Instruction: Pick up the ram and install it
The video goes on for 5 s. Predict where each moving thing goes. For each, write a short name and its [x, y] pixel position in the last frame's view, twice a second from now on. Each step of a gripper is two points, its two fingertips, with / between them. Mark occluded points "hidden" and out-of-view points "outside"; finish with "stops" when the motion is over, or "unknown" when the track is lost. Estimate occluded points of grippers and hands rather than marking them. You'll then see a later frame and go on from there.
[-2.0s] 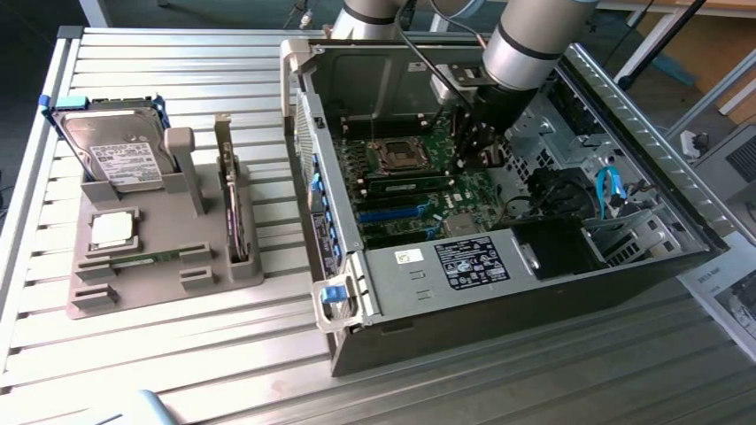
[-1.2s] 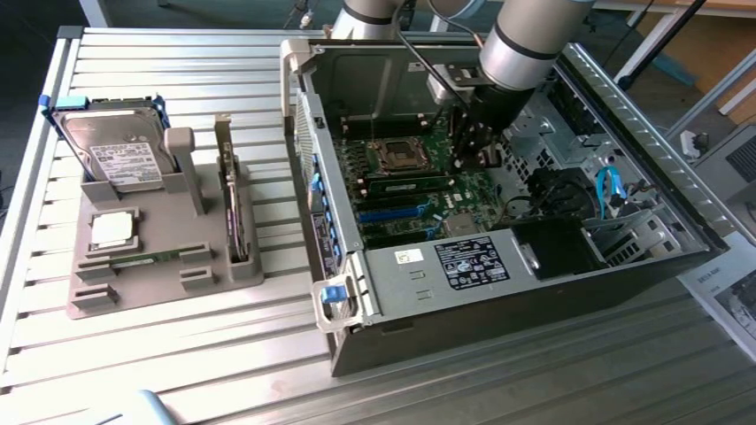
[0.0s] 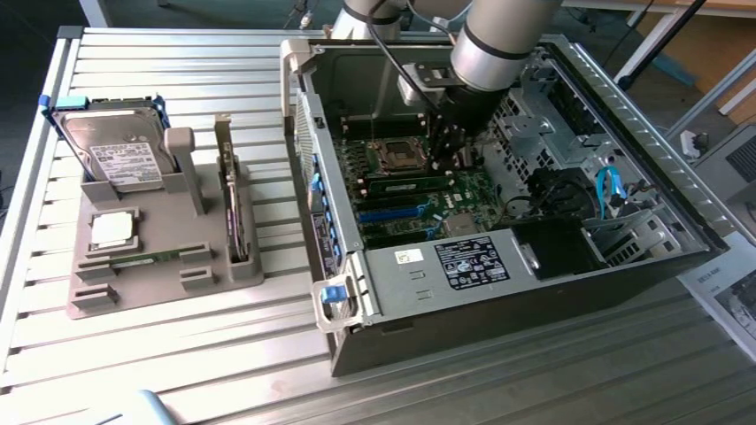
black robot gripper: [430, 172]/[435, 172] [423, 173]/[428, 173] [418, 174]/[422, 174] [415, 175]/[419, 175] [415, 175]/[419, 175] [414, 176]/[419, 176] [413, 178]/[418, 178] stops

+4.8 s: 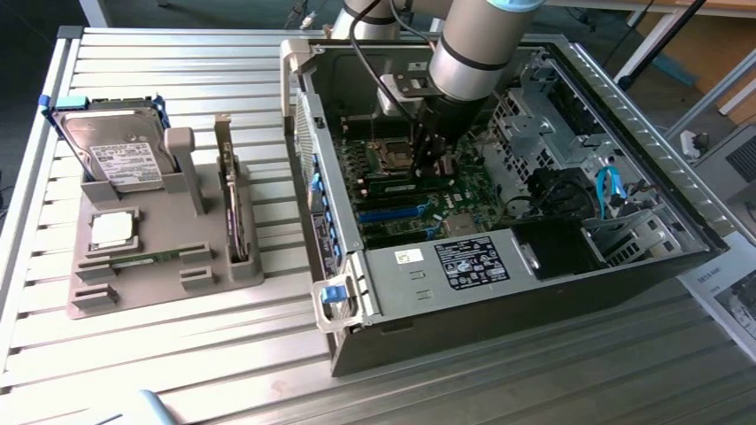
black robot gripper: [411, 182]/[416, 182] [411, 182]/[416, 182] [411, 181]/[416, 181] [410, 181]/[415, 181] [410, 180]/[415, 180] [409, 179]/[414, 179] [409, 178]/[413, 178] [400, 178]/[405, 178] [391, 179]/[396, 179] [382, 179]/[386, 179] [378, 180]/[383, 180]

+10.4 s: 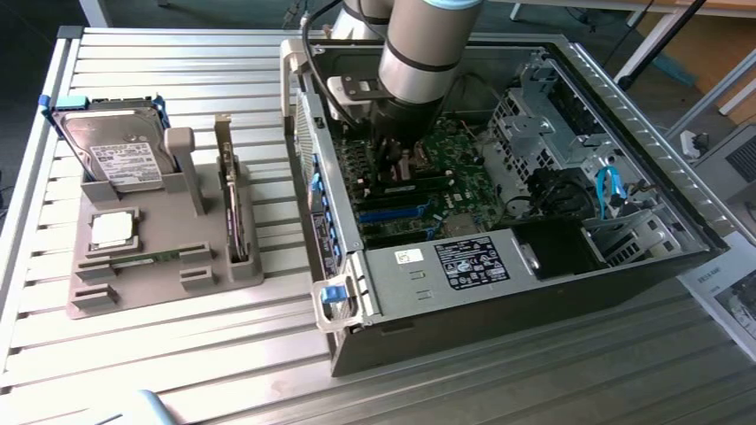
black robot gripper: [374, 185]/[379, 185] [375, 180]/[380, 180] [377, 171]/[382, 171] [379, 161]/[384, 161] [383, 154]/[388, 154] [391, 152]/[396, 152] [399, 151]/[403, 151] [413, 150]/[418, 150] [425, 150]/[430, 150] [432, 148]/[437, 148] [435, 142]/[440, 142]

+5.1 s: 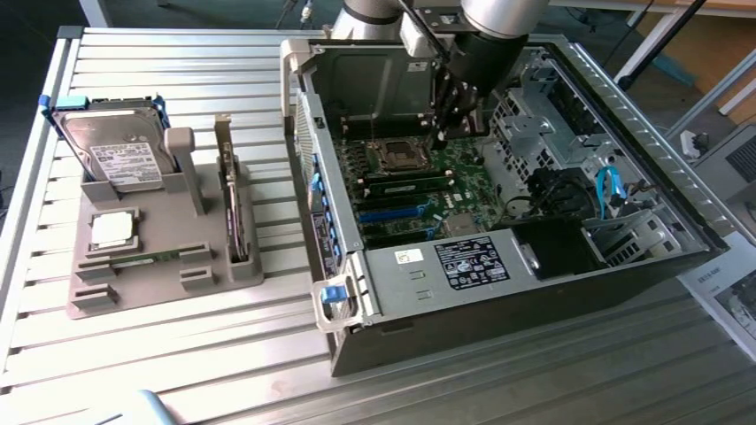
black robot gripper: [436, 141]/[441, 141] [439, 133]/[444, 133] [442, 126]/[446, 126] [446, 120]/[451, 120] stops

